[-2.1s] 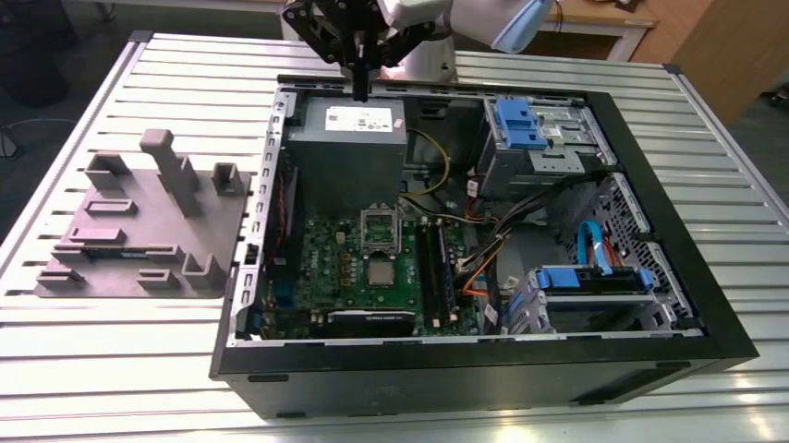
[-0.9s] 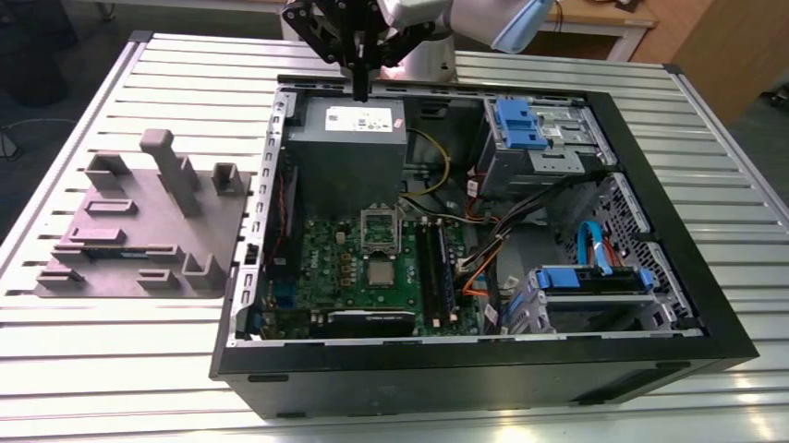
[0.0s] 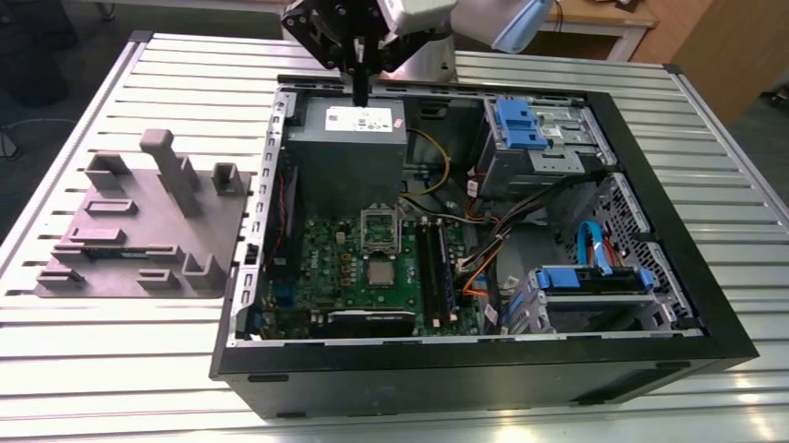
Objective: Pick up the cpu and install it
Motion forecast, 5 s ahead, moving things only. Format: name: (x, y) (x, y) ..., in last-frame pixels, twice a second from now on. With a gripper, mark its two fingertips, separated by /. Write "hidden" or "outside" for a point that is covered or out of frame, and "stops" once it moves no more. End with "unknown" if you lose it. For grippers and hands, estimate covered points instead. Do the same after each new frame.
gripper: (363, 106)/(363, 106) (365, 117)/(365, 117) (379, 122)/(378, 122) (380, 127)/(379, 127) (379, 138)/(379, 138) (381, 147)/(380, 147) (380, 151)/(380, 151) (386, 148)/(386, 148) (387, 149)/(387, 149) (385, 156)/(385, 156) (386, 170)/(385, 170)

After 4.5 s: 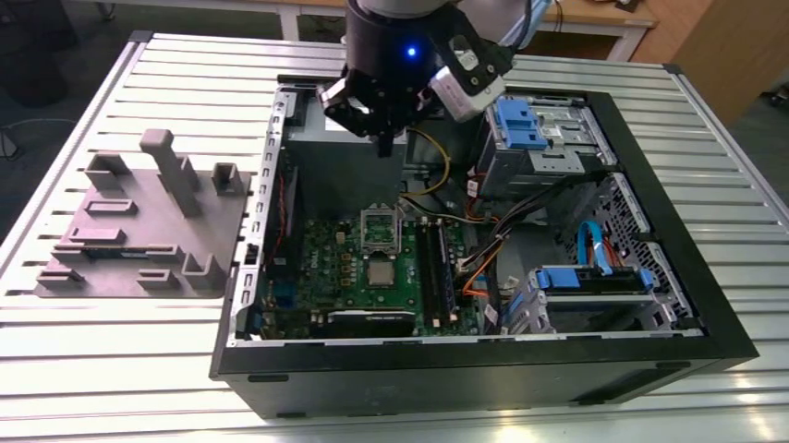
gripper: (385, 156)/(385, 156) (386, 170)/(385, 170) (385, 176)/(385, 176) (383, 180)/(383, 180) (392, 182)/(392, 182) (409, 183)/(409, 183) (411, 184)/(411, 185) (410, 189)/(410, 189) stops

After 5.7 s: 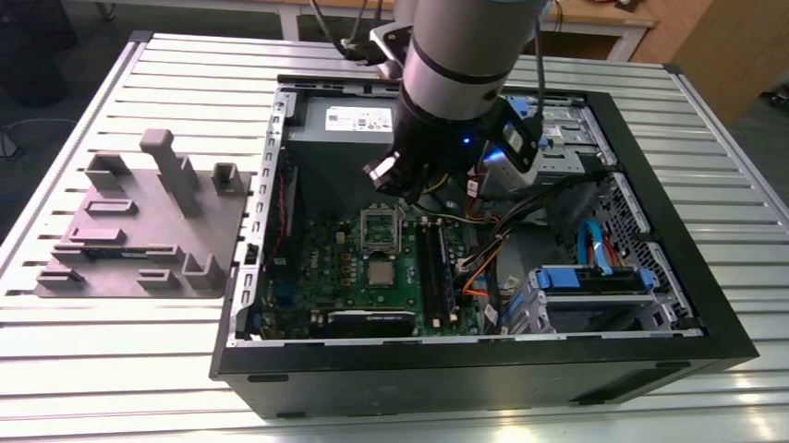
gripper: (414, 200)/(414, 201) (428, 203)/(428, 203) (427, 207)/(427, 207) (426, 211)/(426, 211) (425, 212)/(425, 212) (425, 213)/(425, 213) stops

